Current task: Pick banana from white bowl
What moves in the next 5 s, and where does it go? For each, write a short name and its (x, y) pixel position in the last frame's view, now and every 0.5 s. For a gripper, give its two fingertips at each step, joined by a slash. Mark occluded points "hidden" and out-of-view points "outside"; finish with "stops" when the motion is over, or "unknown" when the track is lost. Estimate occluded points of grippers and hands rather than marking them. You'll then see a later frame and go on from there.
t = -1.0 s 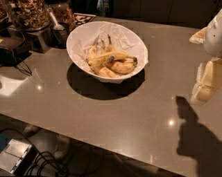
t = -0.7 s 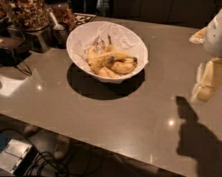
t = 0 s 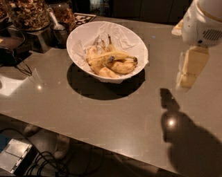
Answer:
robot gripper: (181, 91)/(173, 36) (174, 83)/(162, 31) (166, 76)/(151, 26) (150, 65)/(135, 21) (135, 60)/(119, 19) (125, 61)/(111, 28) (117, 59)/(105, 34) (112, 59)/(103, 42) (109, 61)/(102, 48) (108, 65)/(101, 51) (109, 67)/(102, 54)

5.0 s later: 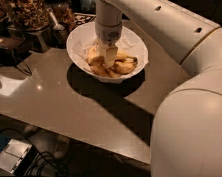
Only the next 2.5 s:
banana with blue sticker: (111, 57) (111, 57) (114, 56) (117, 53) (120, 47) (125, 46)
robot gripper: (109, 67)/(102, 54) (109, 64)/(104, 56) (111, 61)/(107, 54) (115, 56)/(112, 48) (118, 50)/(116, 43) (123, 50)/(121, 41)

